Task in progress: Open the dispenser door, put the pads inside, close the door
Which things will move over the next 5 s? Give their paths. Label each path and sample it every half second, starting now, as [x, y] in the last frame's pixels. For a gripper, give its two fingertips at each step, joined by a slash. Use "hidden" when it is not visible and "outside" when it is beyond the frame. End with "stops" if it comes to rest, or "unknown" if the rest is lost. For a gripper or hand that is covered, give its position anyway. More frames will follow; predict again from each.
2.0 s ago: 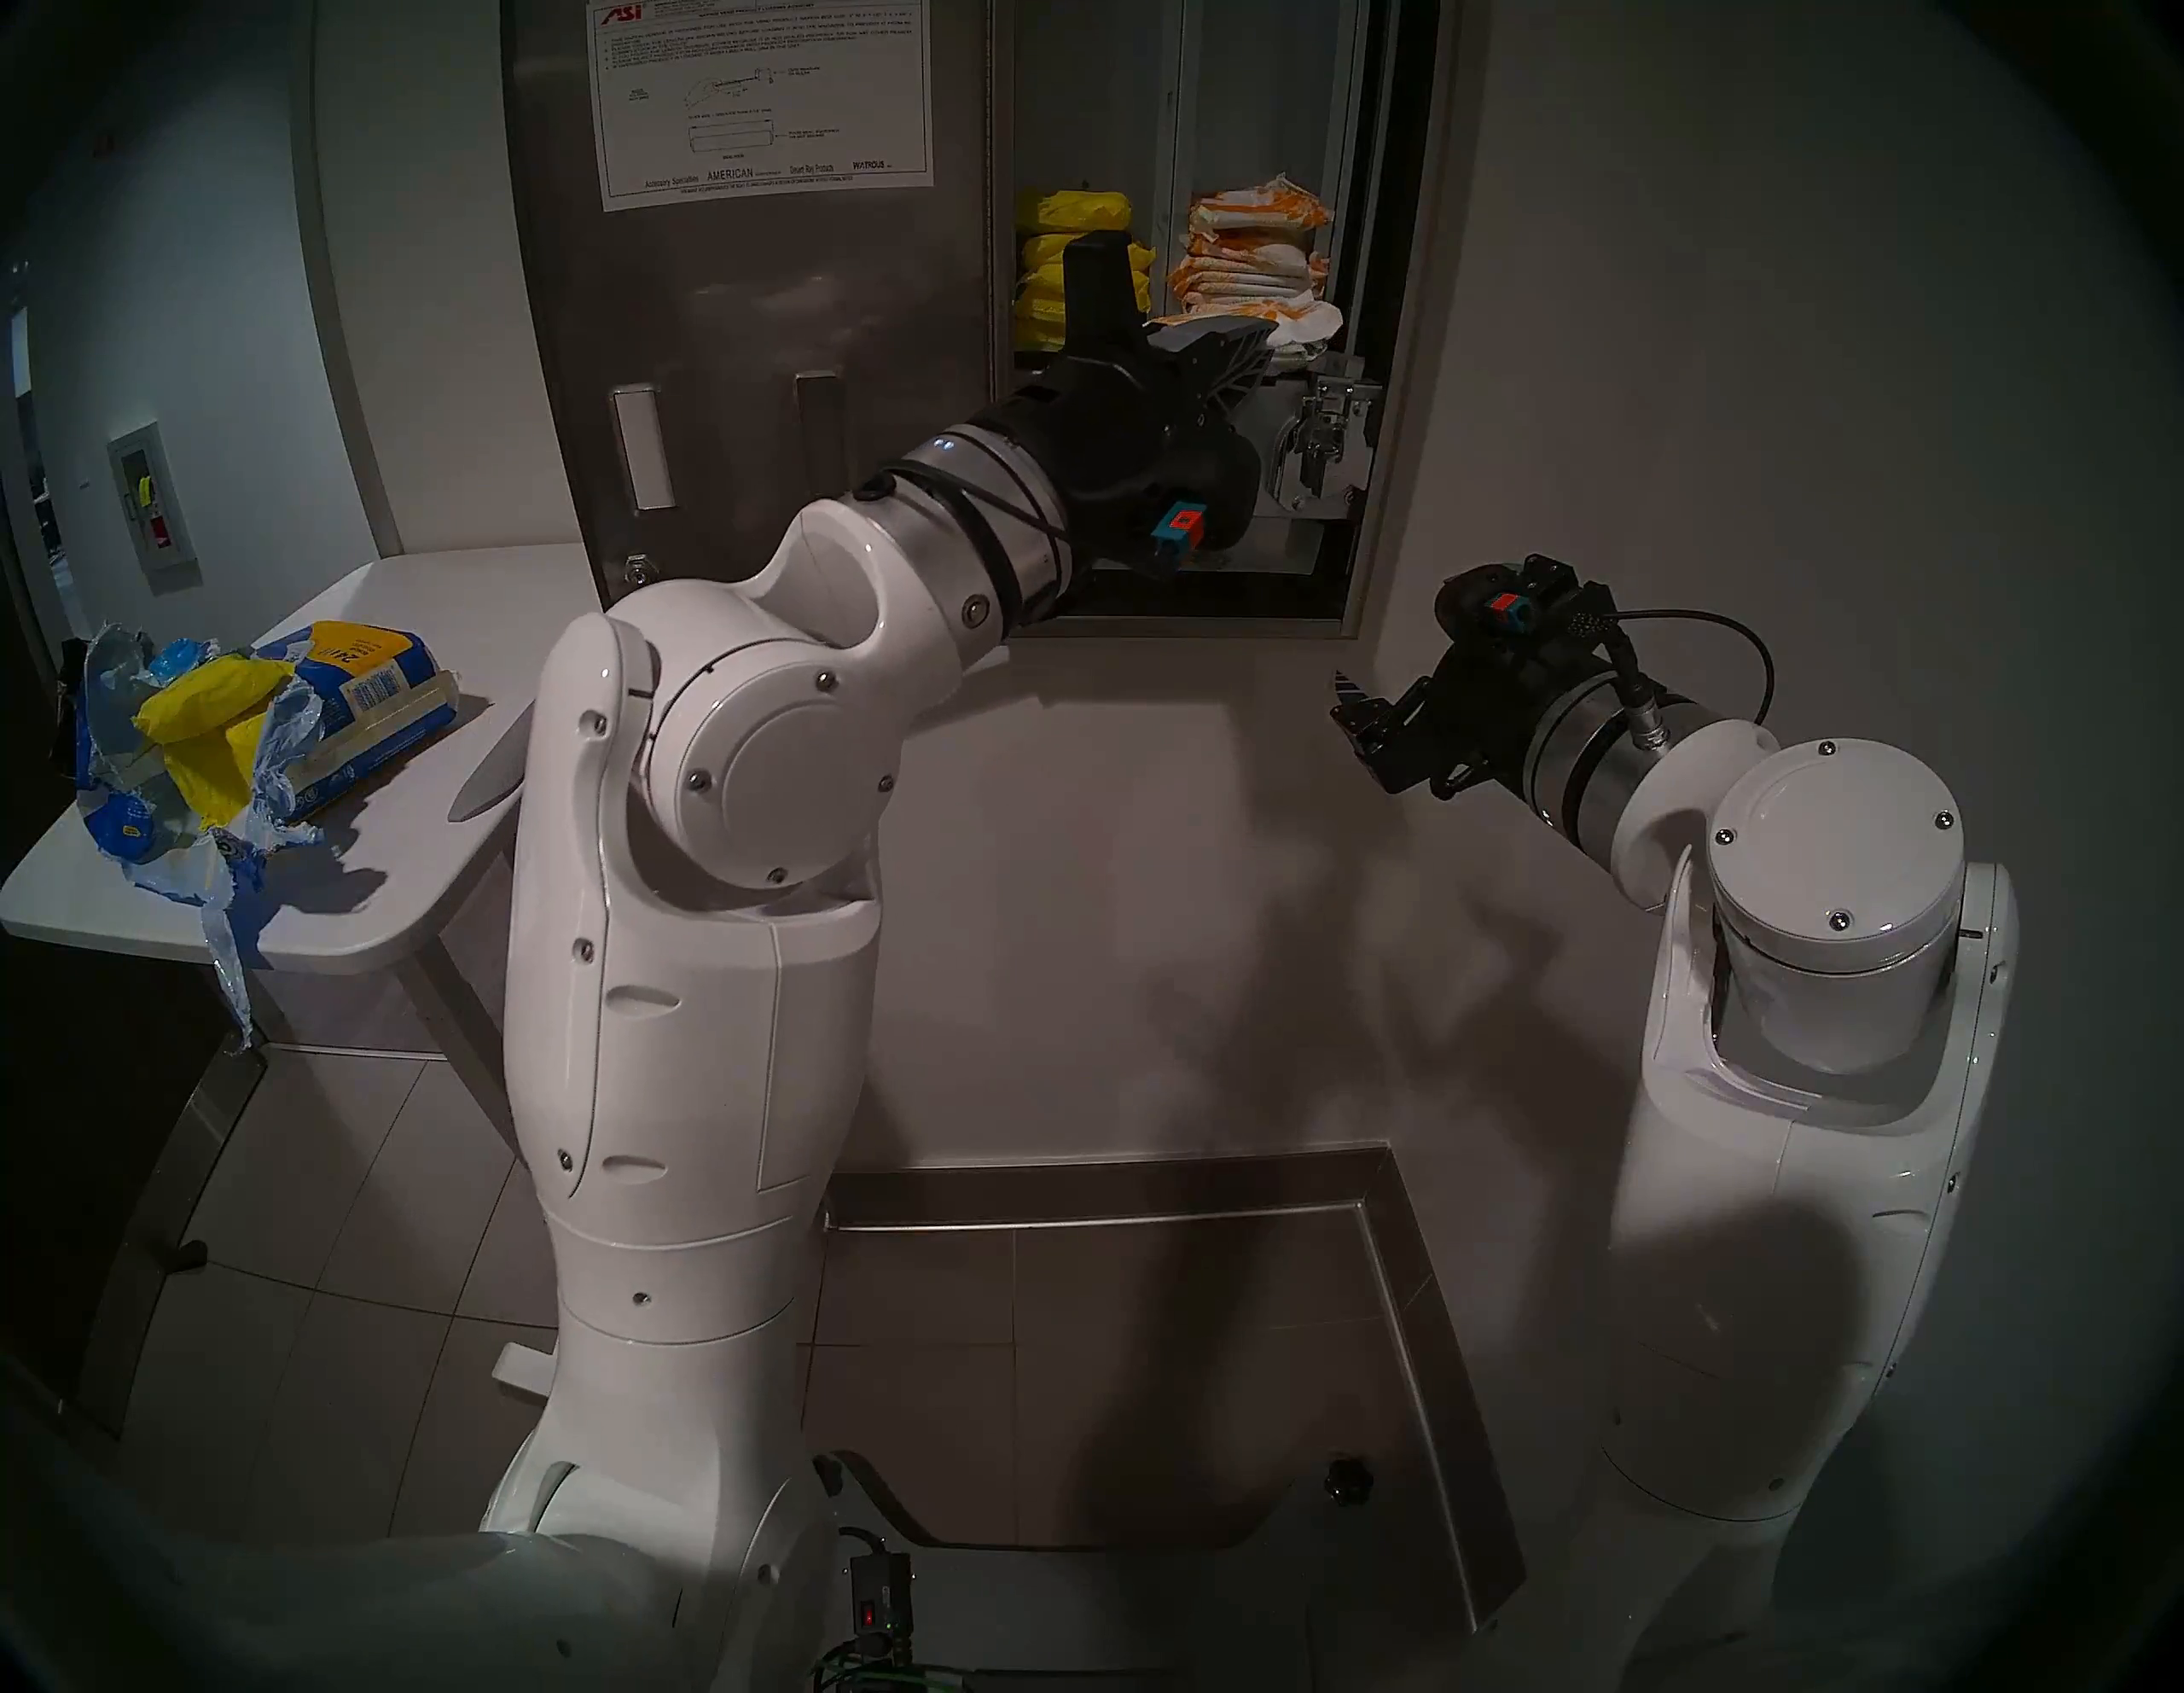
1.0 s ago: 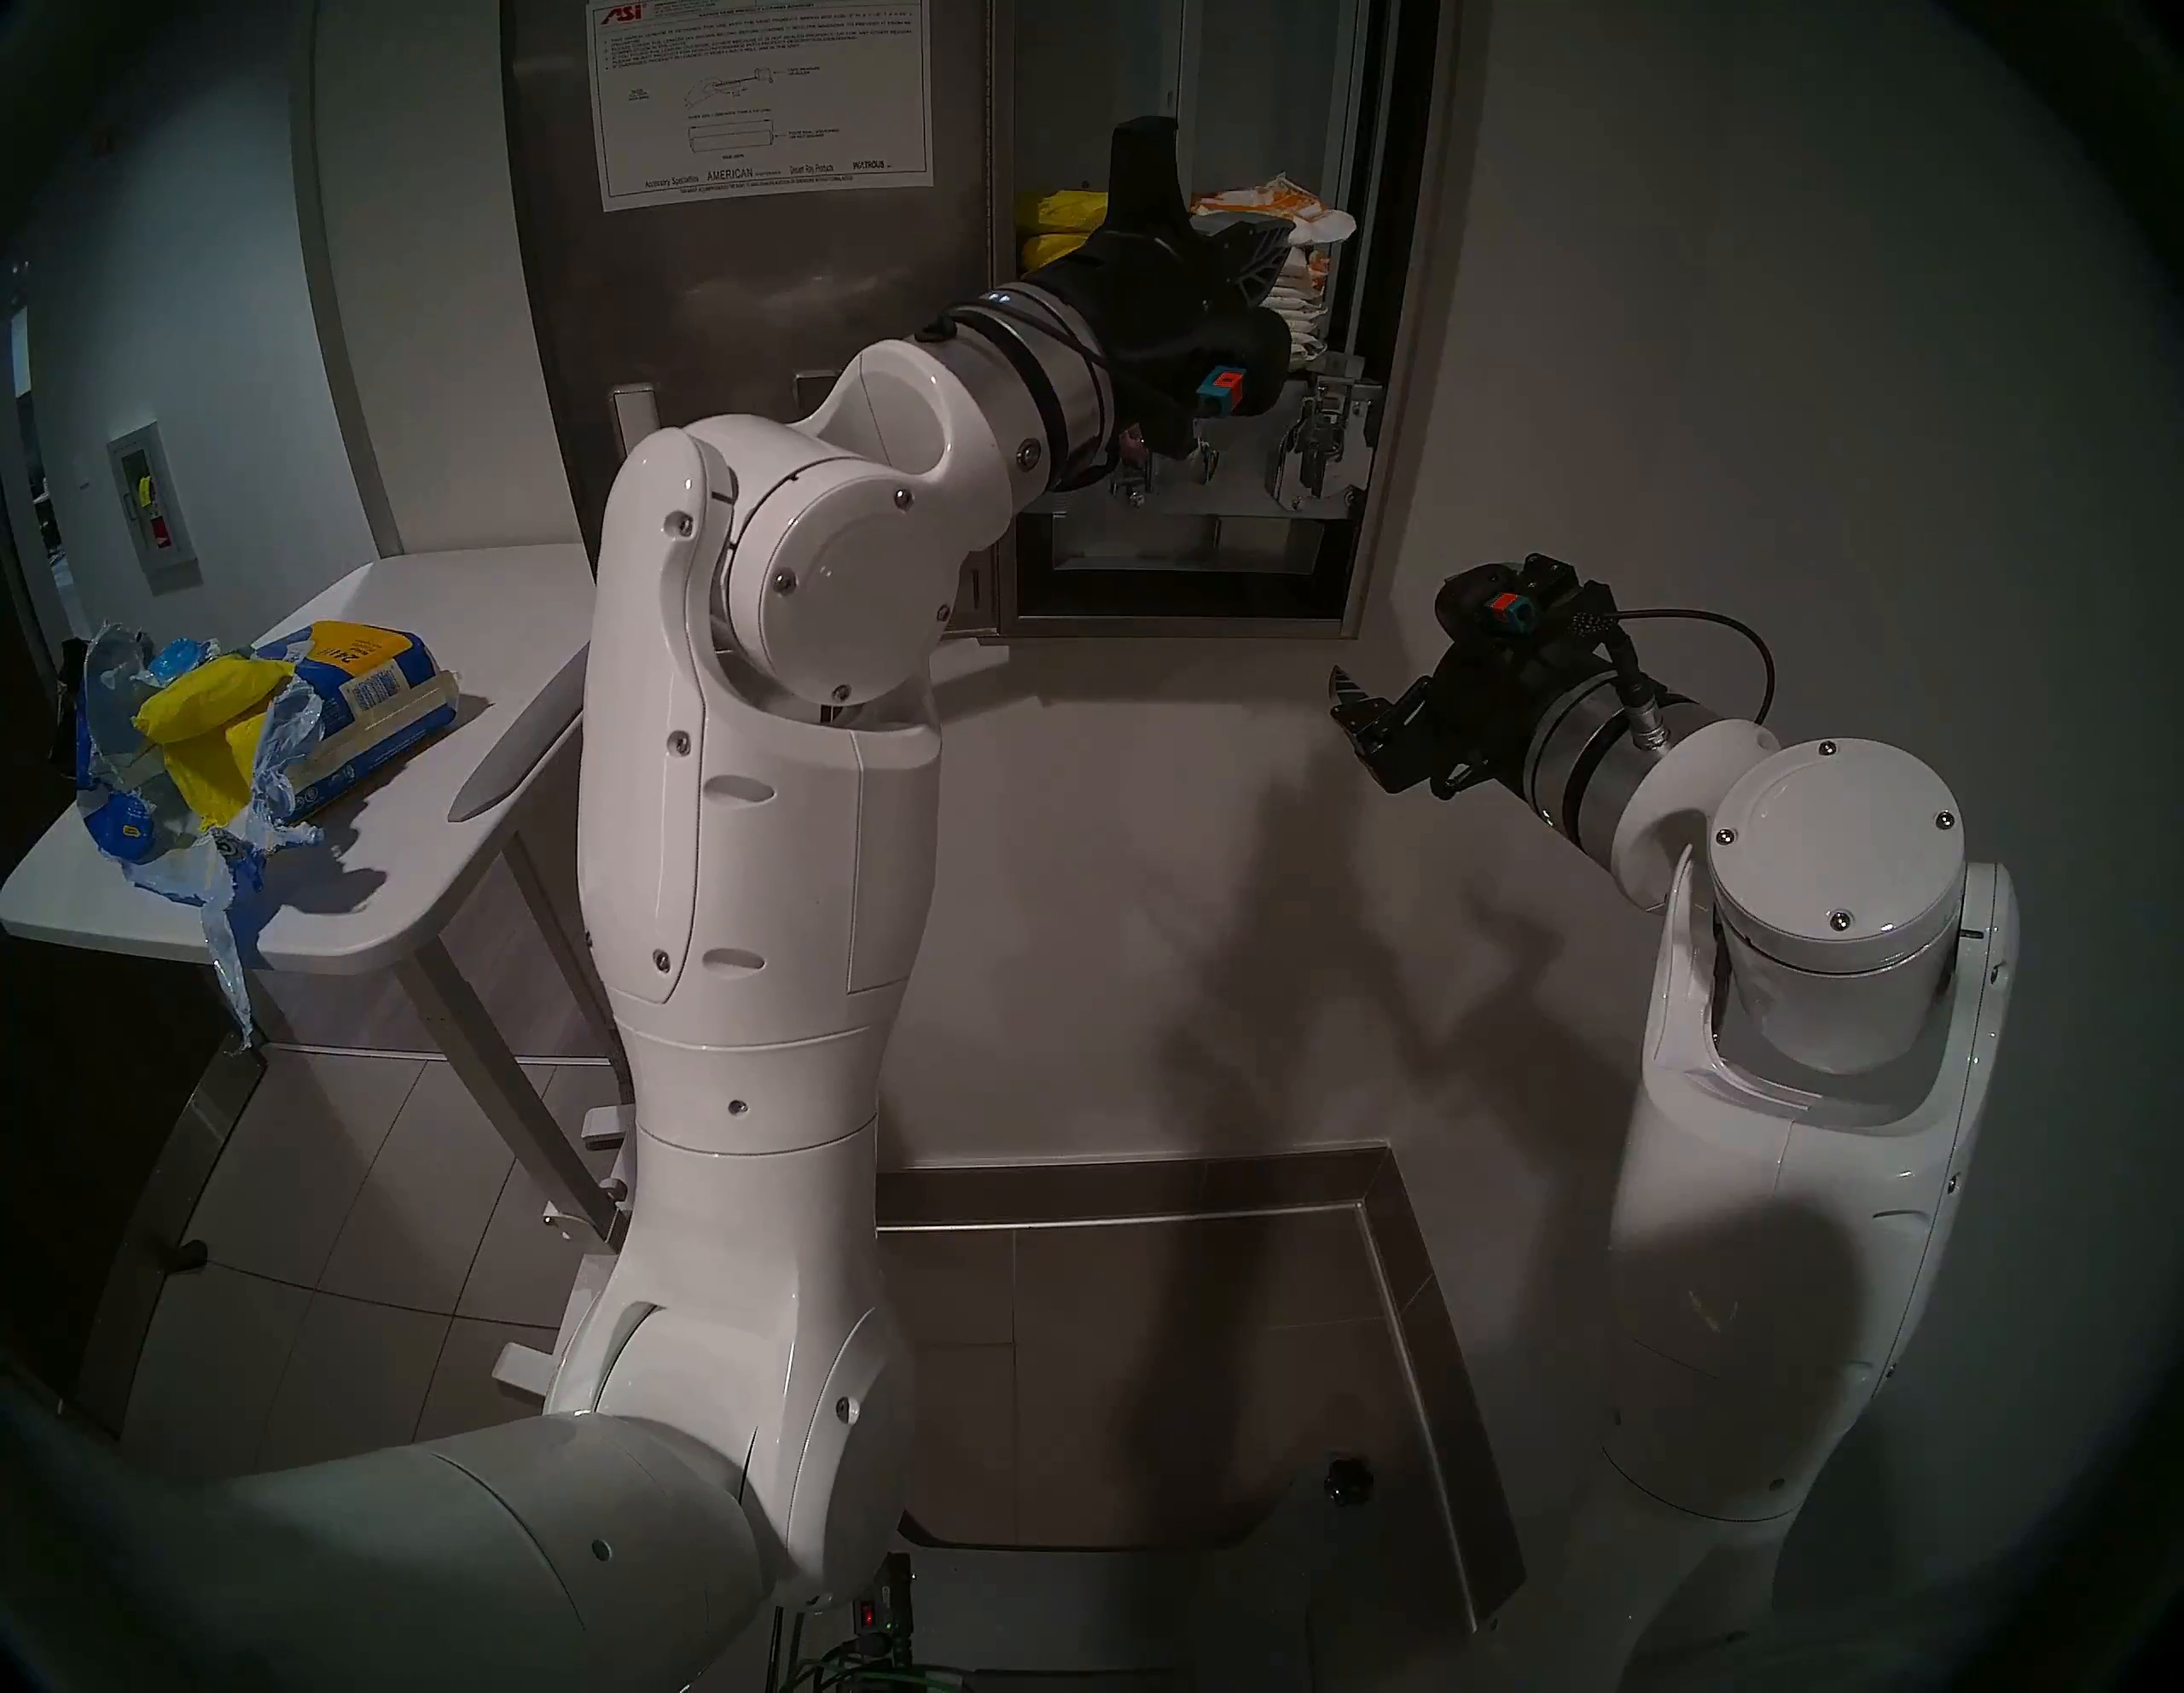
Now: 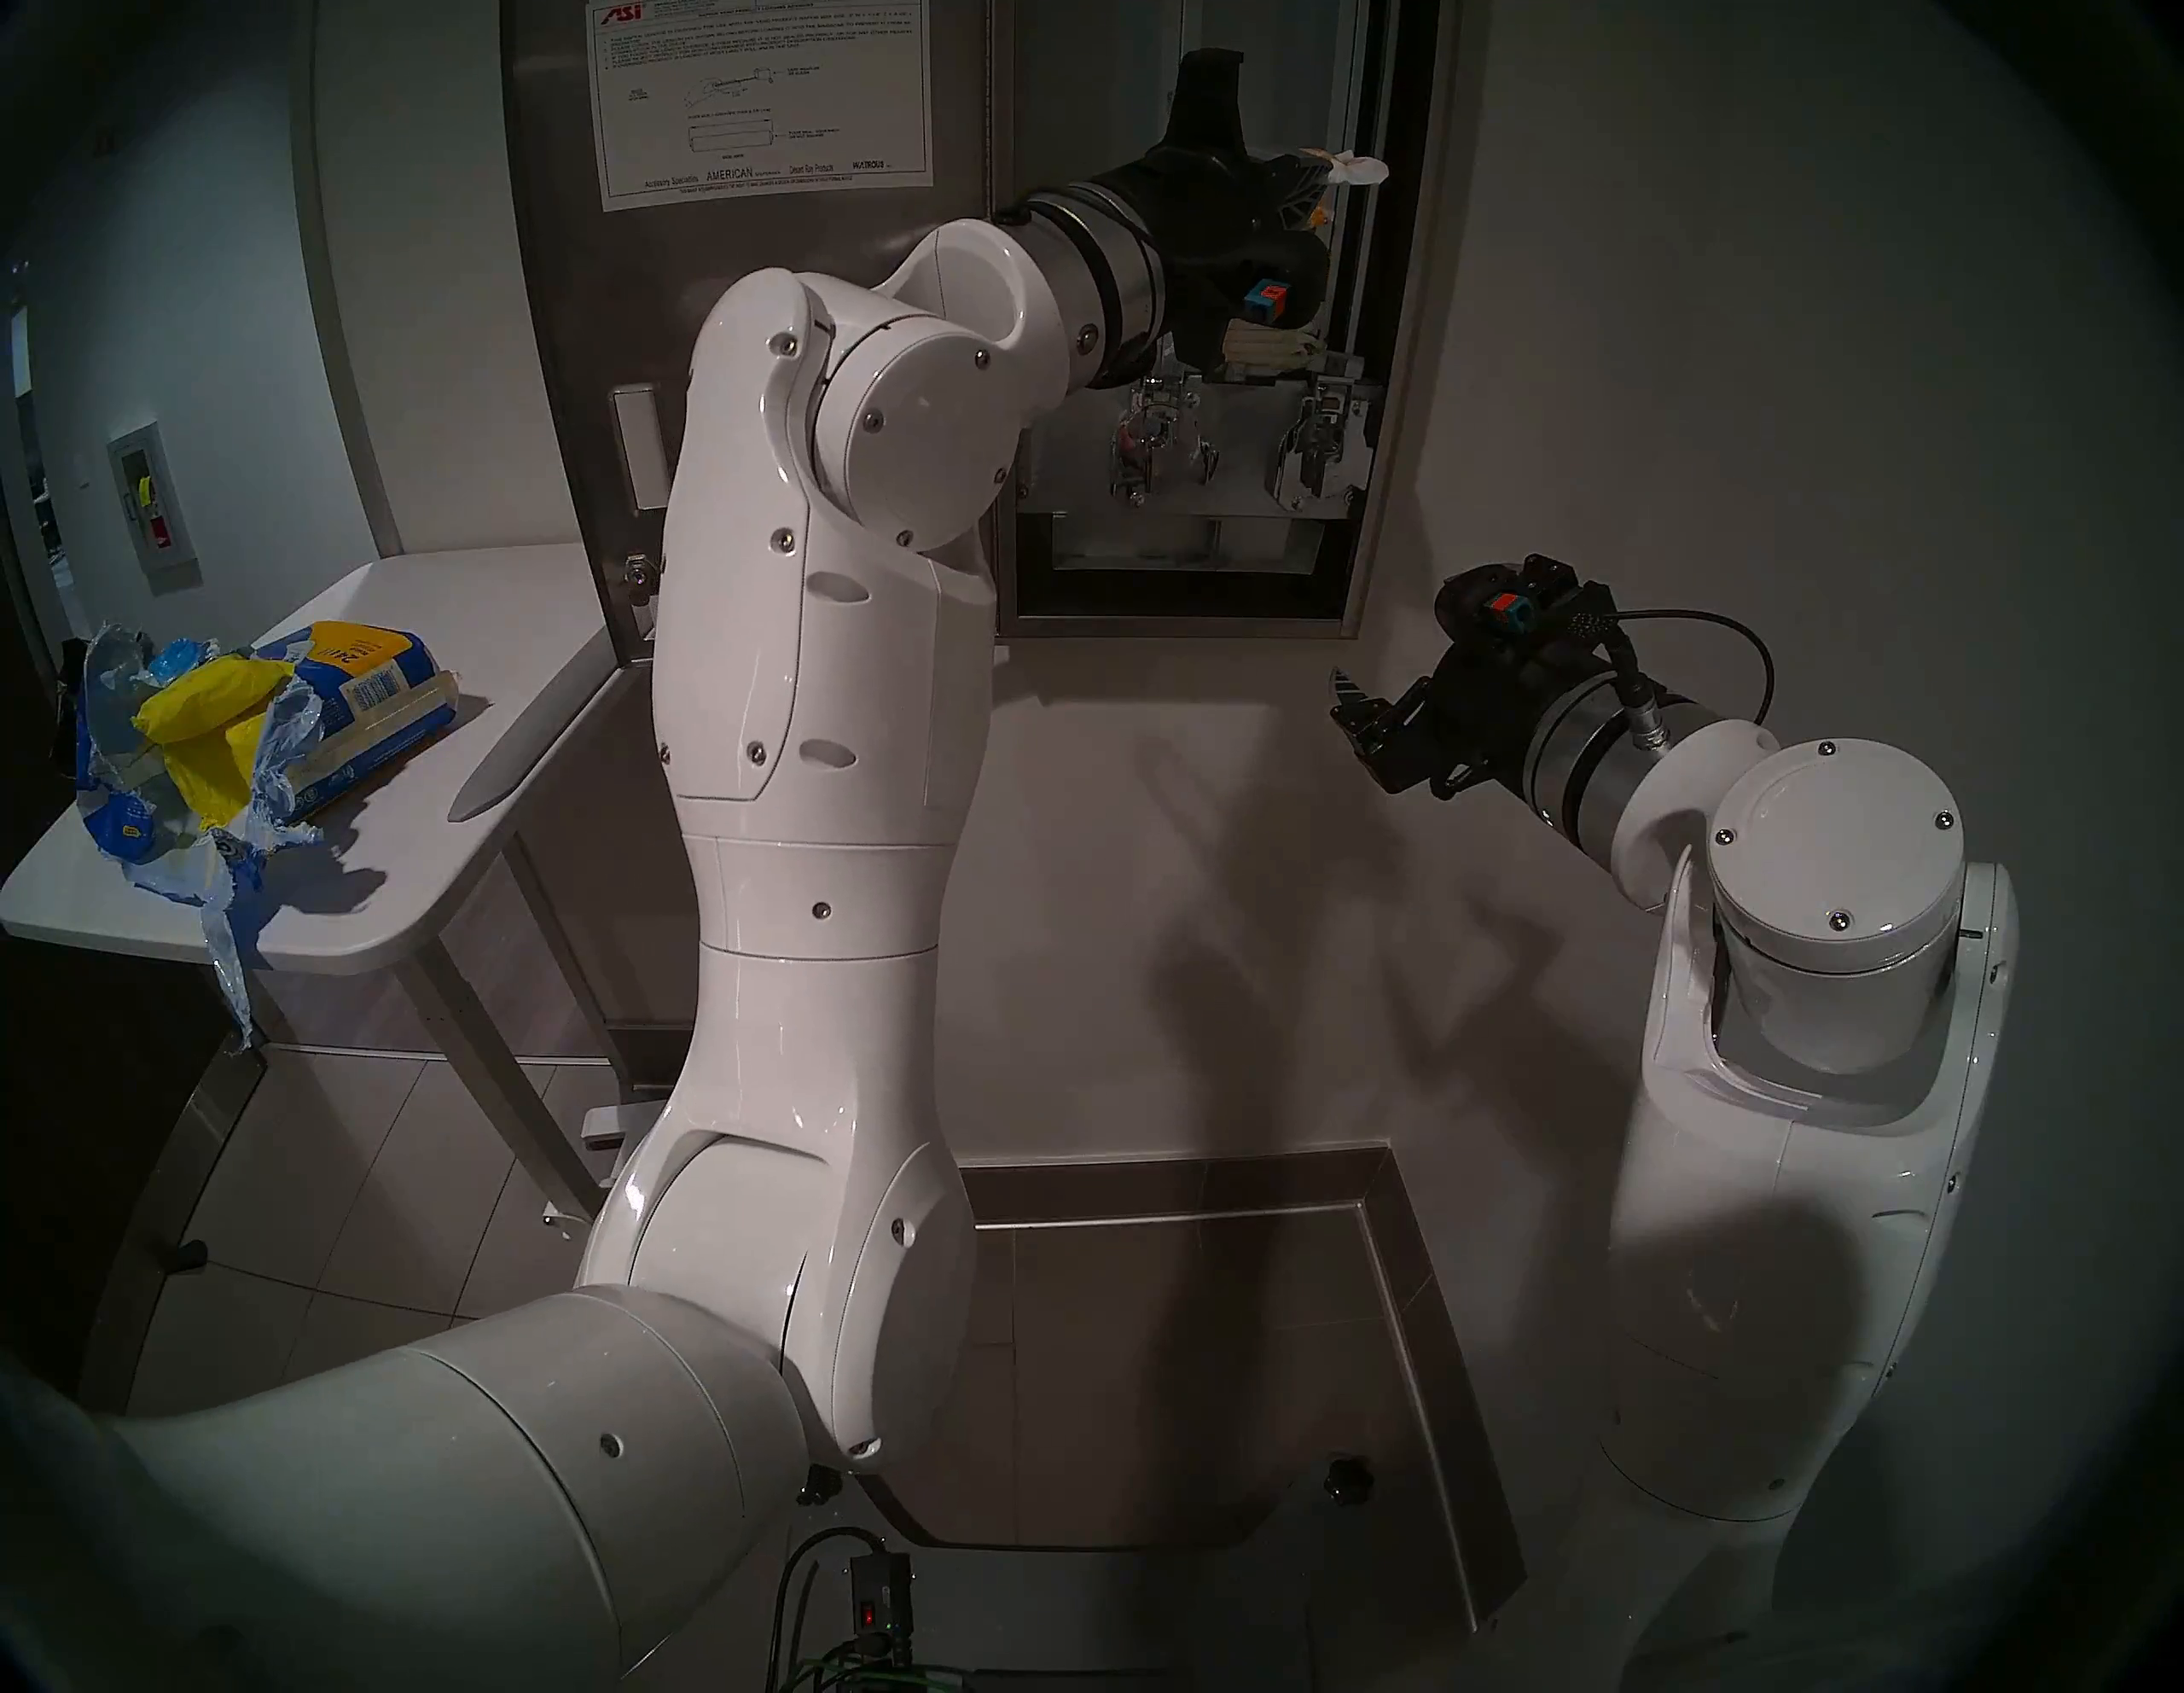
white pad with orange flower pattern: [1317, 174] [1317, 171] [1310, 171] [1321, 143] [1317, 123] [1293, 181] [1295, 181] [1293, 181] [1274, 179] stops
robot's left gripper: [1293, 175]/[1292, 181] [1296, 167]/[1295, 173] [1293, 160]/[1292, 166] [1312, 130]/[1311, 136] [1310, 97]/[1309, 103] [1297, 177]/[1295, 182] [1306, 186]/[1305, 191] [1307, 171]/[1305, 176] [1304, 110]/[1303, 115] [1280, 67]/[1279, 72] [1271, 140]/[1270, 145]

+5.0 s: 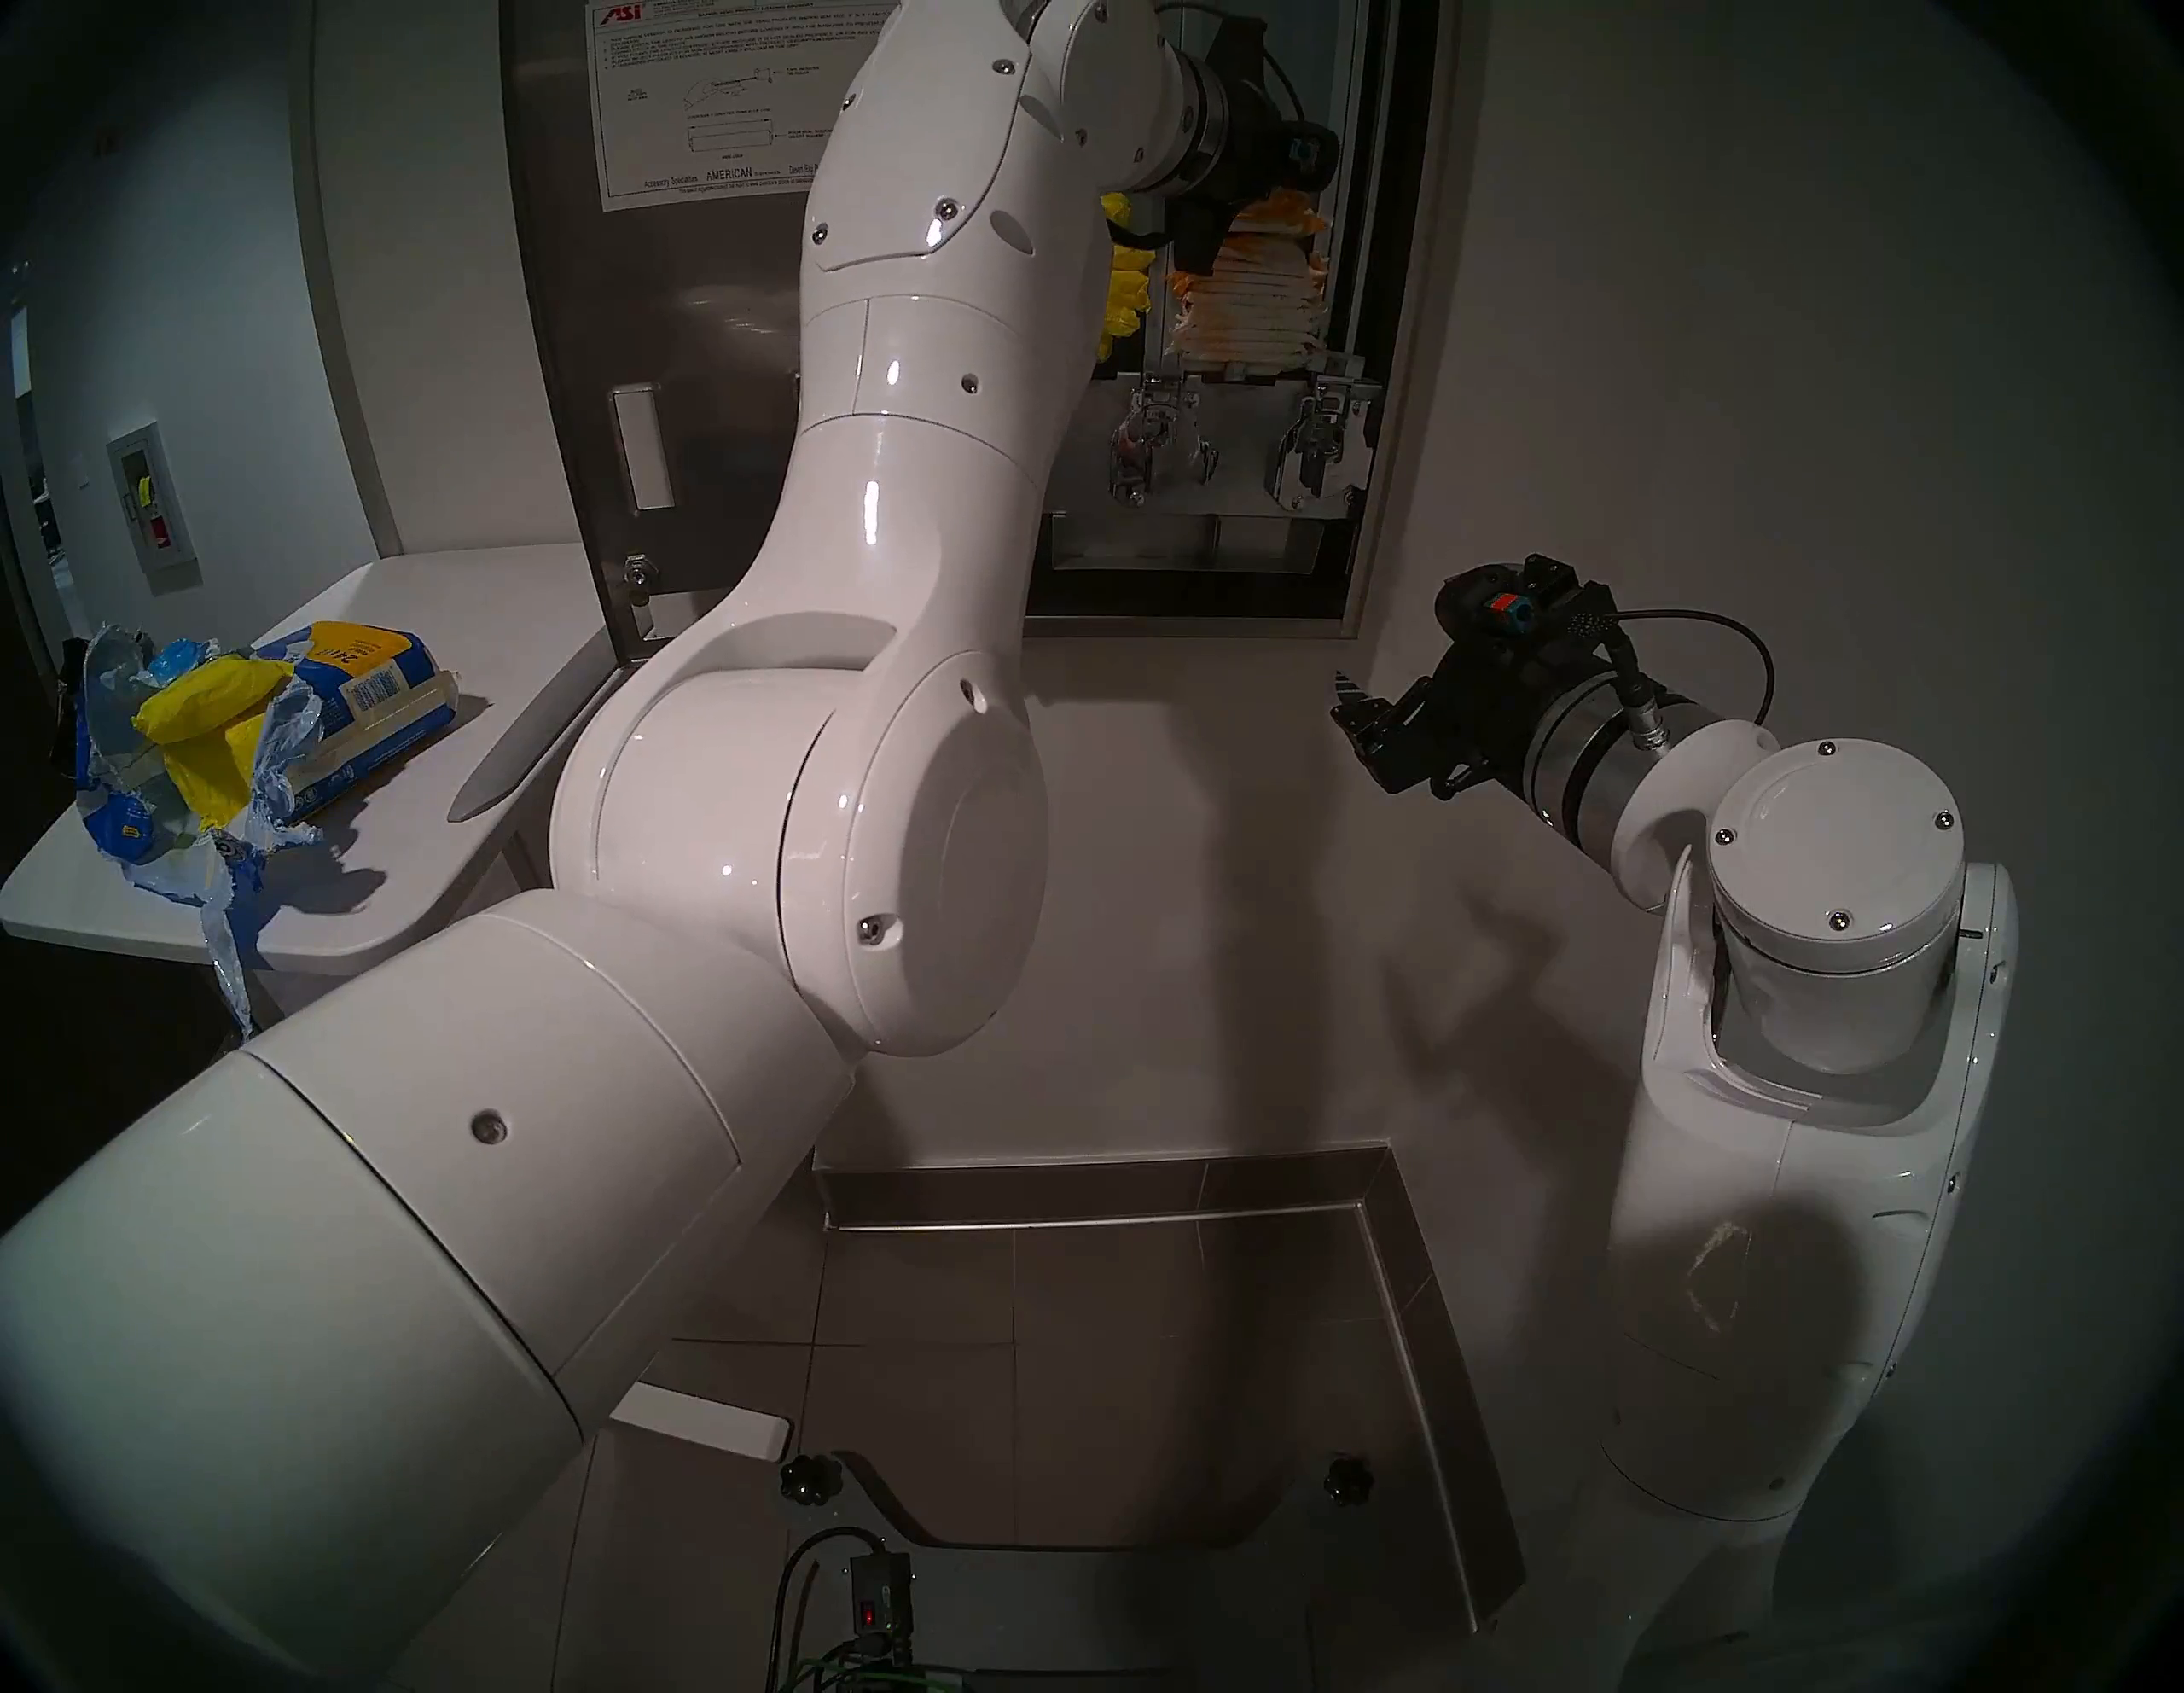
robot's left gripper: [1271, 140]/[1270, 145] [1245, 180]/[1243, 184] [1274, 162]/[1273, 167] [1298, 168]/[1298, 173] [1308, 150]/[1308, 155] [1310, 138]/[1310, 142] [1313, 142]/[1313, 147] [1311, 150]/[1311, 155] [1322, 100]/[1316, 224] [1321, 94]/[1320, 218] [1304, 45]/[1307, 171]

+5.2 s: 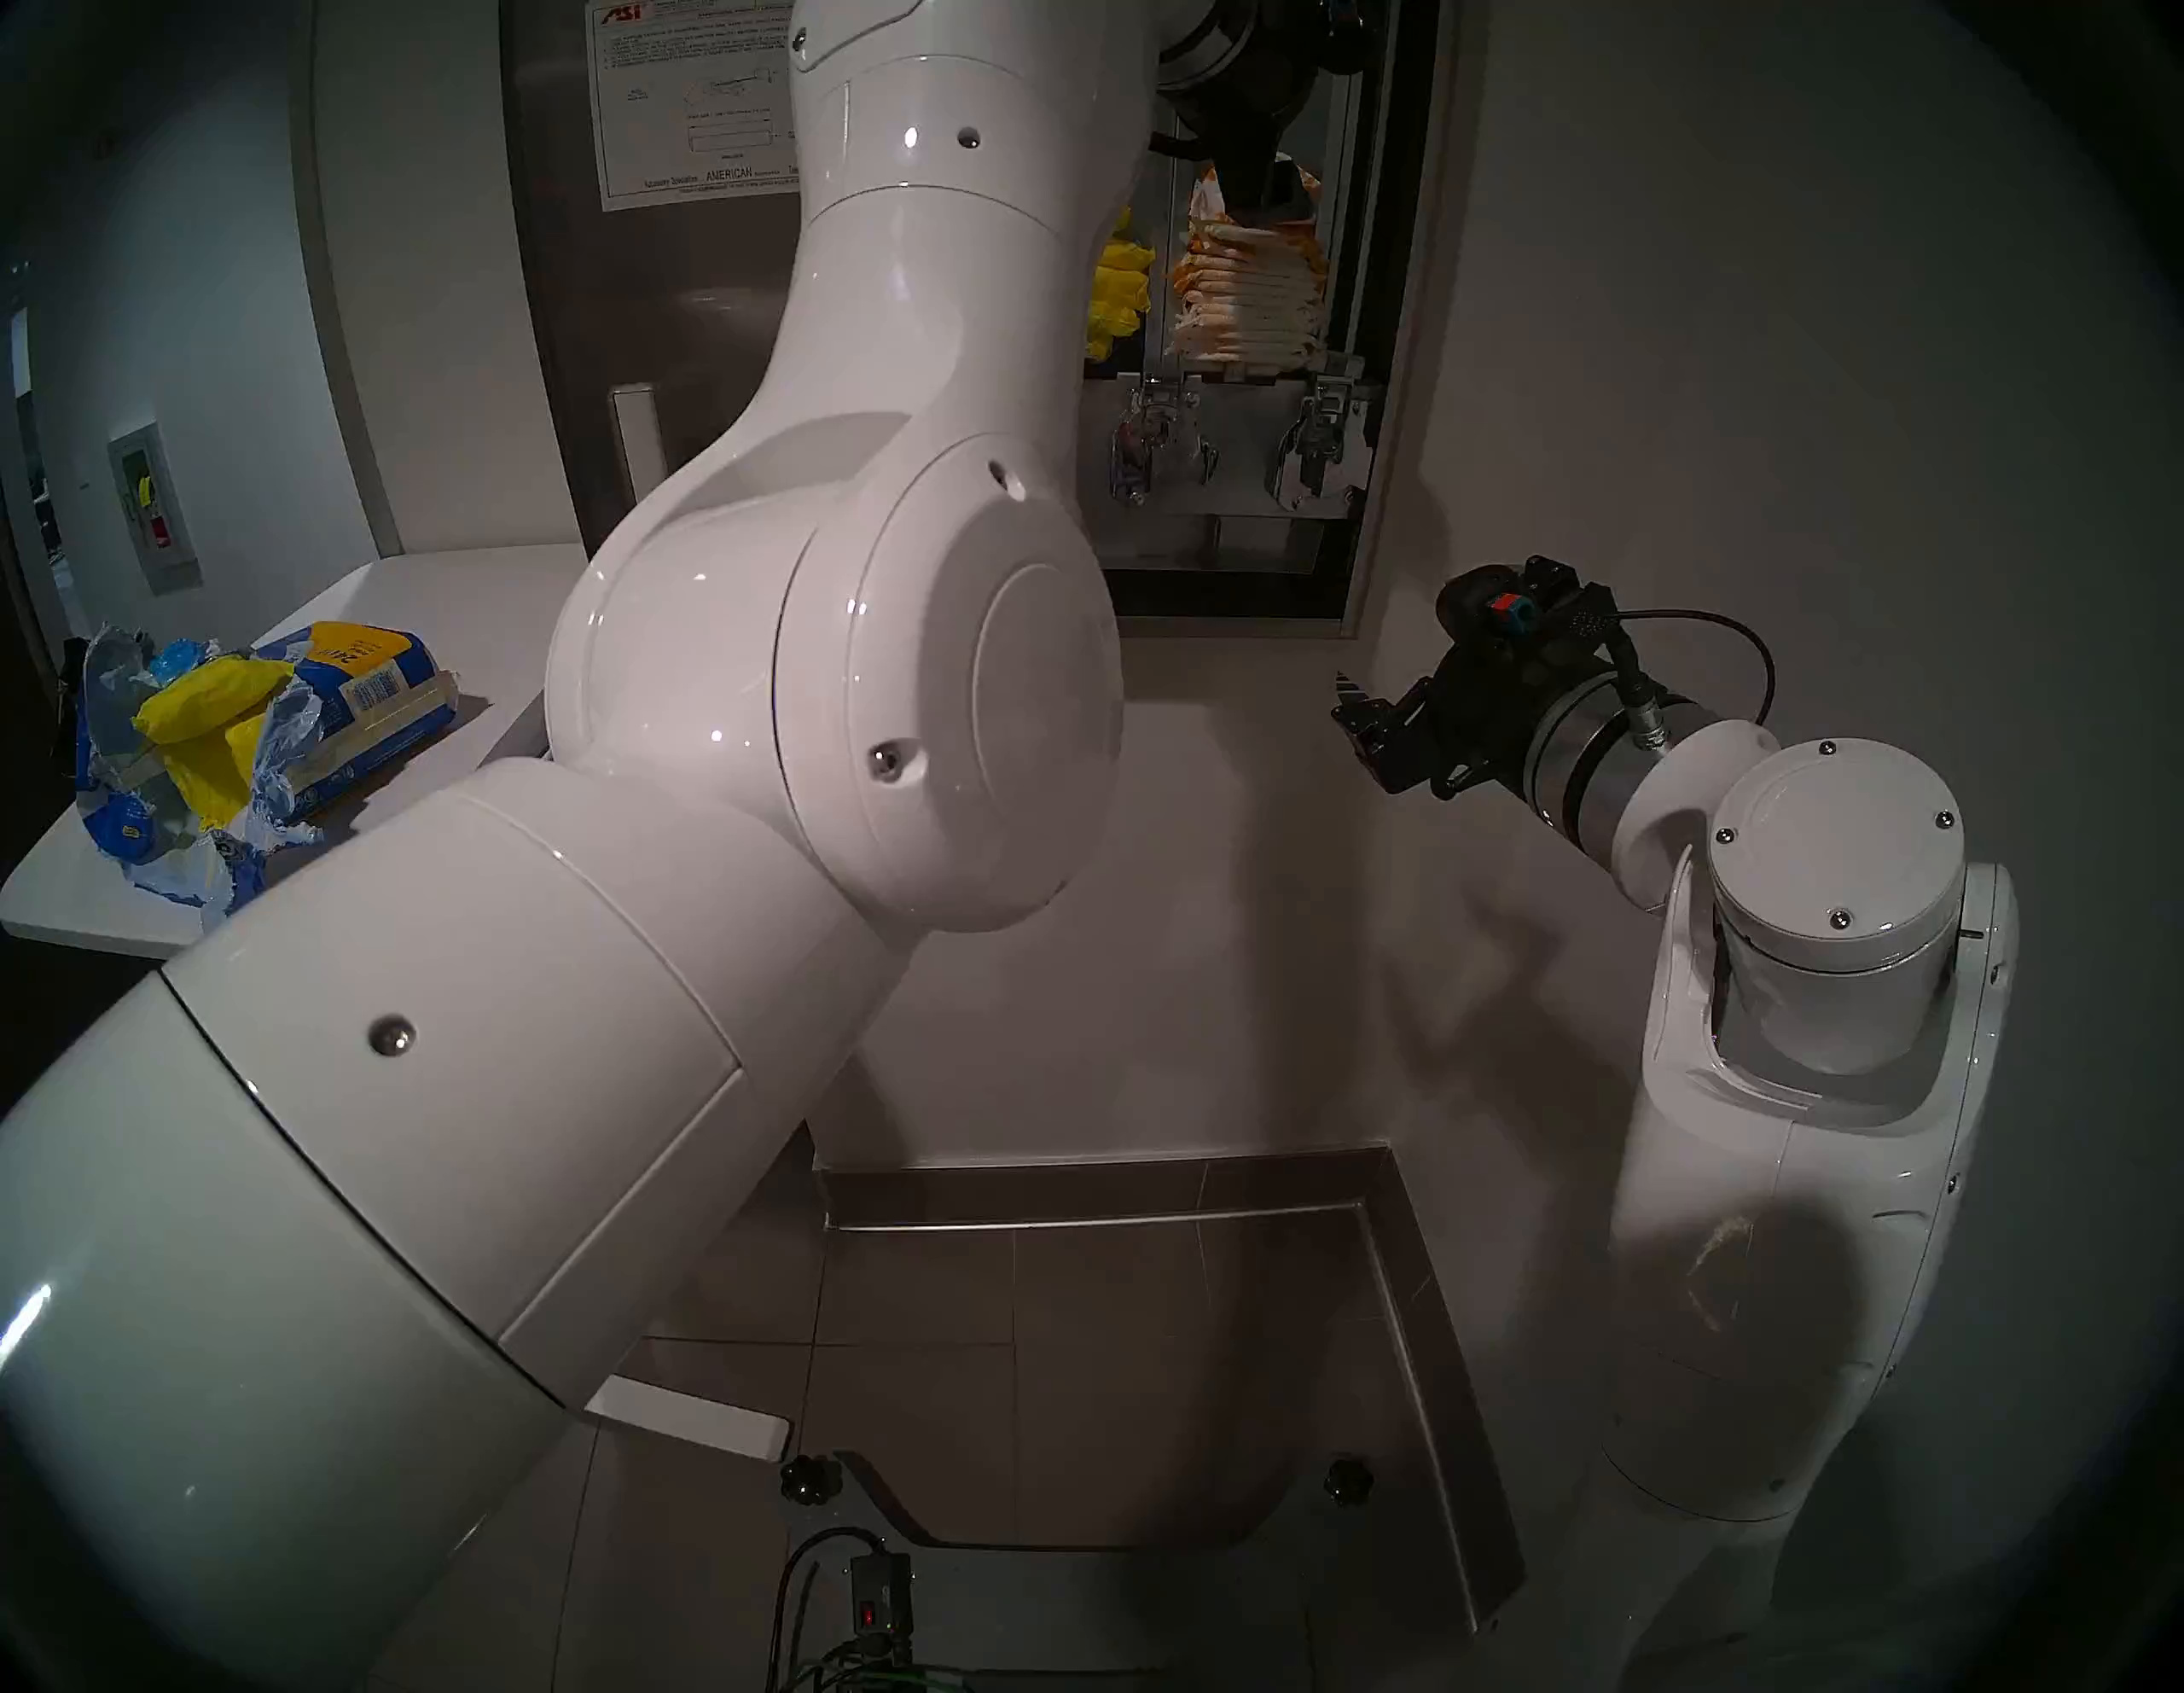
robot's left gripper: [1297, 40]/[1298, 167] outside/[1282, 99] outside outside outside/[1272, 9] [1180, 55]/[1264, 202] [1168, 205]/[1248, 349] [1090, 347]/[1178, 472] [996, 340]/[1104, 454] [826, 286]/[957, 391] [670, 229]/[813, 329]

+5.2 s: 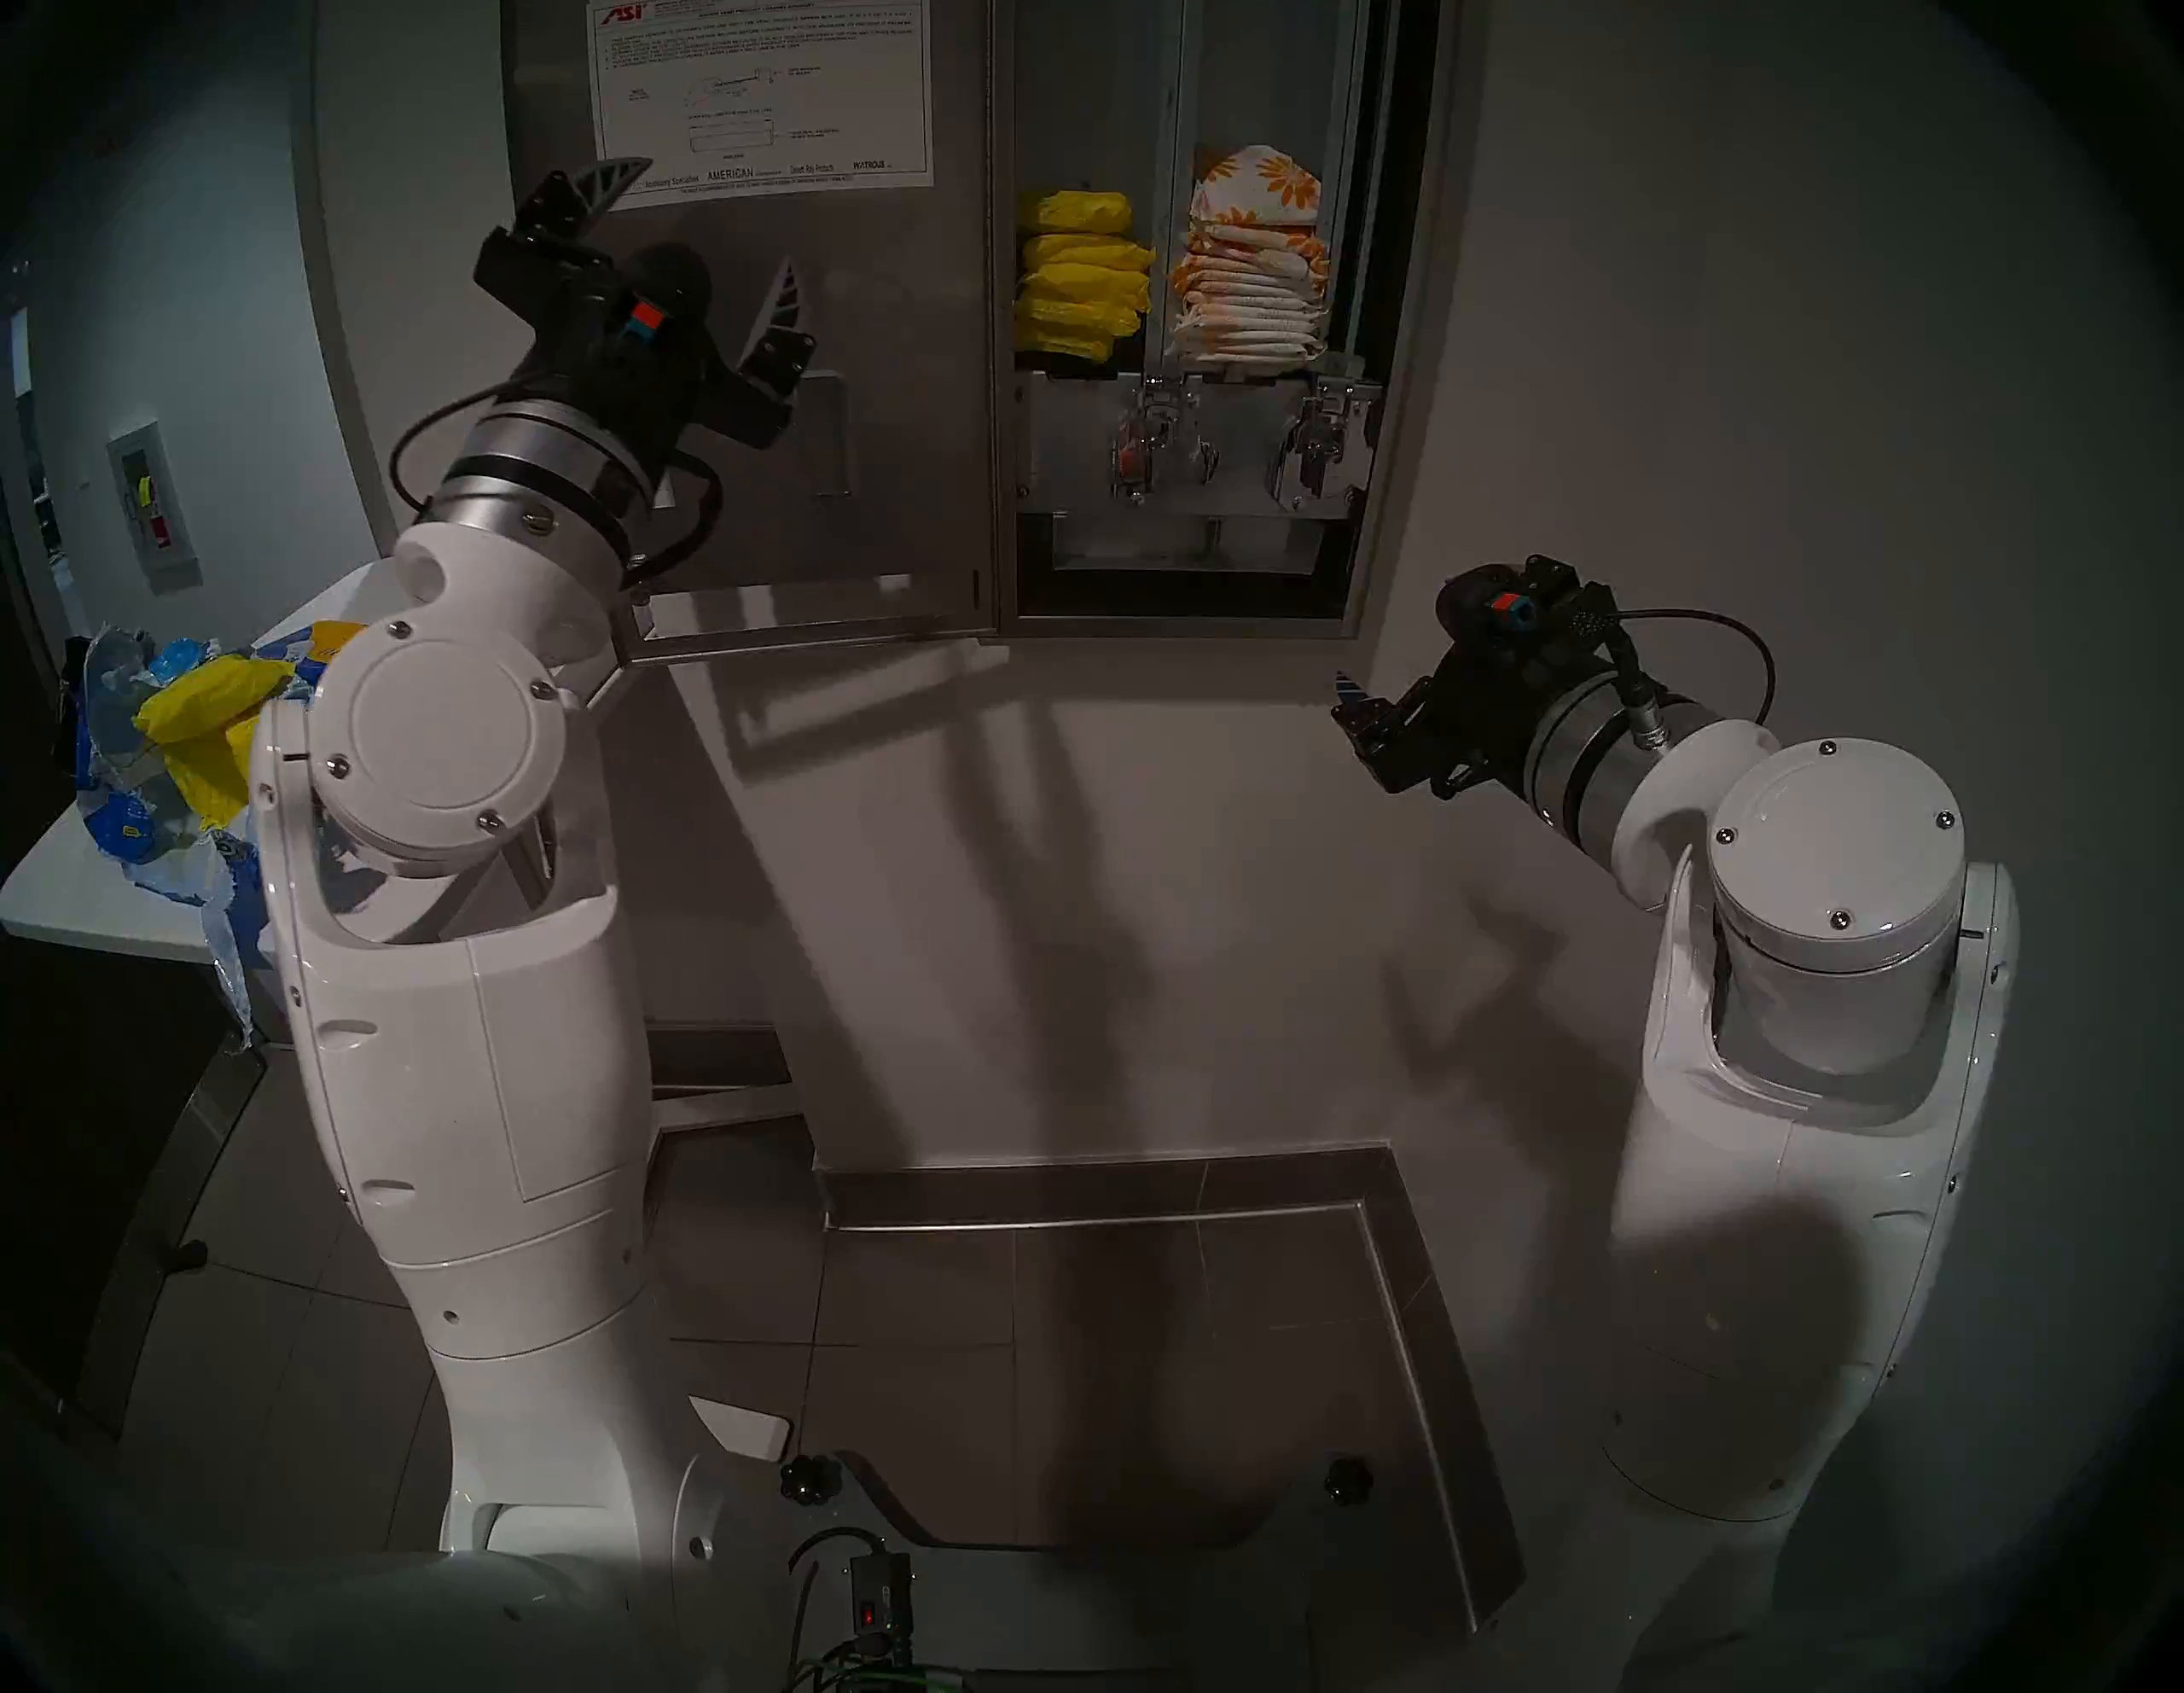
robot's left gripper: [619, 202]/[766, 300] [459, 143]/[601, 217] outside/[494, 163] outside/[450, 140] outside/[402, 192] outside/[436, 195] outside/[449, 176] outside/[453, 170] [380, 170]/[460, 171] [379, 227]/[471, 219] [387, 245]/[474, 231]
robot's right gripper: [1489, 607]/[1378, 692] [1489, 607]/[1378, 692] [1493, 615]/[1382, 699] [1523, 662]/[1414, 742] [1526, 694]/[1420, 773] [1523, 706]/[1418, 784] [1529, 745]/[1426, 820] [1525, 761]/[1423, 835] [1524, 766]/[1422, 839] [1513, 760]/[1412, 834] [1501, 756]/[1402, 829]

